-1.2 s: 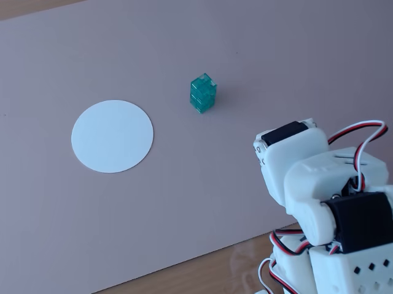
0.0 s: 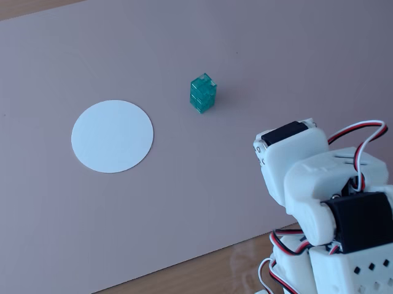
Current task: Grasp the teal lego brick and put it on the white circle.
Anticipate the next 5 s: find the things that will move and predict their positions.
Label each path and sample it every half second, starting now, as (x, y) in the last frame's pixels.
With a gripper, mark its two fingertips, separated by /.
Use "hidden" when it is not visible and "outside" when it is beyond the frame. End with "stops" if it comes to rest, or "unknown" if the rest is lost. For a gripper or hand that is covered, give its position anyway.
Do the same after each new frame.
teal lego brick: (203, 93) (203, 93) (203, 93) (203, 93) (203, 93) (203, 93) (206, 92) (208, 91) (180, 95) (133, 103) (108, 115)
white robot gripper: (294, 184)/(282, 187) (294, 184)/(282, 187) (294, 182)/(282, 186) (294, 156)/(280, 161) (270, 130)/(249, 124) (241, 105)/(212, 86) (232, 105)/(208, 86) (224, 104)/(205, 87) (194, 108)/(175, 92) (149, 114)/(127, 102) (125, 124)/(102, 113)

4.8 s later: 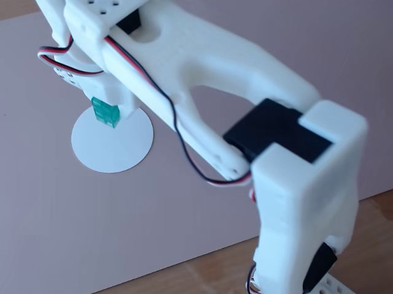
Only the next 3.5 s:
teal lego brick: (105, 108) (113, 123) (115, 128) stops
white robot gripper: (122, 118)/(99, 107) (127, 128)/(102, 116) (137, 112)/(103, 93) (192, 81)/(156, 66) (237, 131)/(214, 127) (273, 175)/(260, 179) (273, 186)/(261, 191) (273, 186)/(261, 191)

